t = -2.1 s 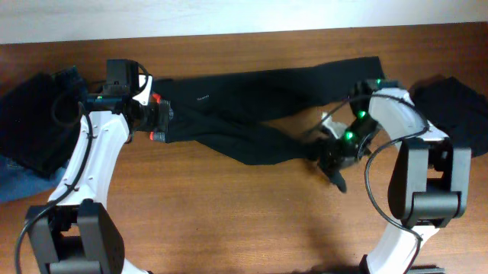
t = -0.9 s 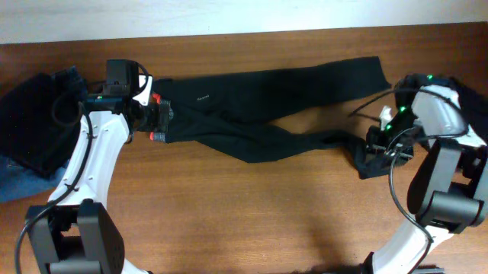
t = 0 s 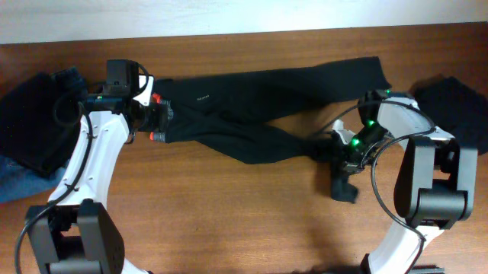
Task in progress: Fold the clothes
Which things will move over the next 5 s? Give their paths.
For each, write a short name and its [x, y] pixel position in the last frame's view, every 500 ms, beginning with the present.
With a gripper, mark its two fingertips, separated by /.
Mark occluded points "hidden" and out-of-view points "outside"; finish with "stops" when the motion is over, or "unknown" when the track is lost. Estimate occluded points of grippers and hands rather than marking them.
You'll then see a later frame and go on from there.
black leggings with red waistband: [260, 113] [258, 109] [263, 110] [263, 110] [262, 113] [259, 120] [258, 123] [258, 123] [258, 123] [259, 123] [262, 123]
robot's left gripper: [130, 118]/[160, 119] [142, 121]/[165, 122] [143, 122]/[165, 123] [152, 122]/[170, 123] [176, 133]/[190, 134] [159, 167]/[165, 167] [157, 167]/[163, 167] [157, 165]/[163, 165] stops
robot's right gripper: [331, 176]/[331, 176] [332, 122]/[332, 122] [355, 118]/[367, 126] [359, 127]/[372, 134] [360, 128]/[373, 135] [361, 136]/[375, 142] [359, 155]/[374, 159] [353, 157]/[368, 158] [360, 161]/[370, 162] [364, 159]/[371, 159] [377, 131]/[378, 131]

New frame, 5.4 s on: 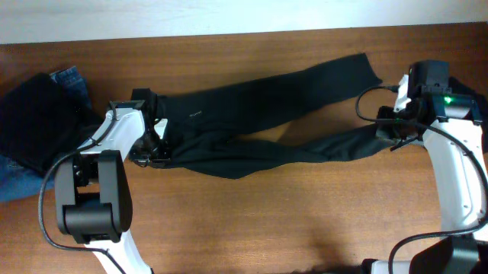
robot's right gripper: [385, 133]/[385, 133] [392, 143]/[395, 144] [393, 158]/[410, 166] [383, 151]/[402, 159] [374, 160]/[394, 169] [379, 169]/[379, 169] [374, 181]/[374, 181] [399, 177]/[399, 177] [409, 171]/[410, 171] [399, 171]/[410, 186] [390, 170]/[403, 182]

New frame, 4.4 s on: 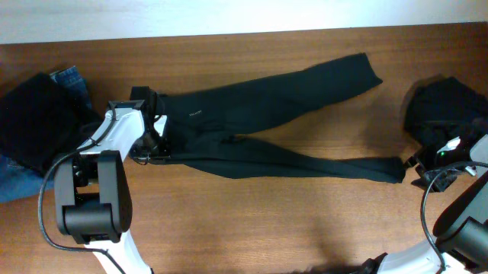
robot's right gripper: [402, 167]/[413, 182] [393, 173]/[406, 186] [393, 177]/[393, 177] [398, 161]/[398, 161] [398, 153]/[409, 166] [393, 175]/[402, 183] [375, 163]/[388, 168] [371, 166]/[389, 163] [391, 148]/[391, 148] [381, 159]/[393, 157] [370, 158]/[389, 154]

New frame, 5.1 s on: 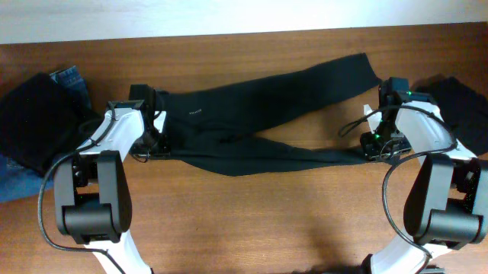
robot's left gripper: [156, 153]/[162, 153] [156, 153]/[162, 153] [156, 153]/[162, 153] [156, 153]/[162, 153] [156, 153]/[162, 152] [157, 152]/[163, 152] [157, 151]/[163, 151] [155, 150]/[166, 150] [160, 150]/[160, 150] [159, 176]/[159, 176] [162, 176]/[162, 176]
robot's right gripper: [369, 159]/[388, 155] [369, 161]/[387, 155] [369, 162]/[386, 155] [372, 163]/[381, 158] [382, 154]/[383, 154] [378, 122]/[395, 119] [378, 133]/[398, 133] [367, 140]/[385, 144] [371, 150]/[371, 150] [392, 177]/[392, 177] [397, 180]/[397, 180]

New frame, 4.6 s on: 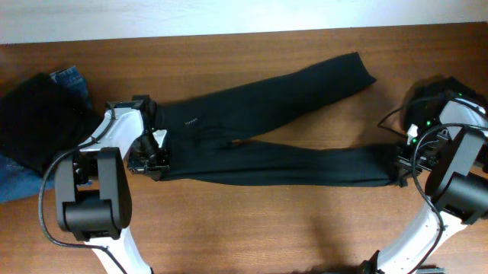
black leggings with red waistband: [265, 132] [265, 132] [265, 132] [265, 132] [265, 132] [265, 132] [265, 132] [265, 132] [266, 127] [275, 120] [277, 119]
robot's left gripper: [159, 176]/[159, 176] [163, 173]/[163, 173] [154, 146]/[154, 146] [153, 154]/[153, 154] [156, 149]/[156, 149] [162, 163]/[162, 163] [165, 170]/[165, 170] [166, 172]/[166, 172] [167, 174]/[167, 174] [168, 178]/[168, 178] [165, 144]/[165, 144]
robot's right gripper: [396, 179]/[396, 180] [397, 179]/[397, 180] [397, 179]/[397, 179] [389, 153]/[404, 160] [314, 83]/[328, 81] [210, 84]/[210, 84] [206, 108]/[206, 108] [205, 117]/[205, 117] [208, 93]/[211, 92] [217, 81]/[237, 76] [234, 91]/[260, 81]

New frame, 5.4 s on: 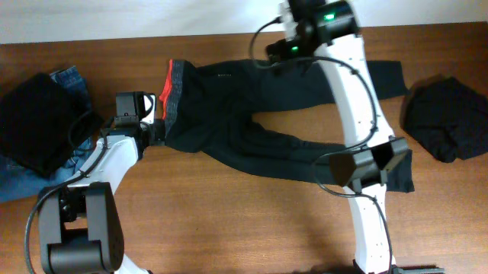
black leggings with red waistband: [277, 119] [277, 119] [276, 119] [263, 122] [253, 124] [253, 125] [253, 126] [251, 127] [250, 128] [251, 129] [254, 129]
robot's left gripper: [149, 128]/[150, 128] [148, 136]/[161, 136] [156, 137]/[167, 137] [137, 140]/[137, 140] [132, 142]/[132, 142] [133, 146]/[133, 146] [134, 150]/[134, 150] [135, 152]/[135, 152] [135, 154]/[135, 154] [142, 163]/[142, 163] [131, 153]/[131, 153]
robot's right gripper: [277, 67]/[312, 56] [329, 70]/[367, 68] [329, 70]/[366, 68] [343, 69]/[381, 69] [368, 91]/[404, 97] [381, 134]/[421, 144] [365, 172]/[400, 185] [364, 183]/[397, 199] [378, 188]/[378, 188] [389, 170]/[389, 171] [392, 174]/[393, 174]

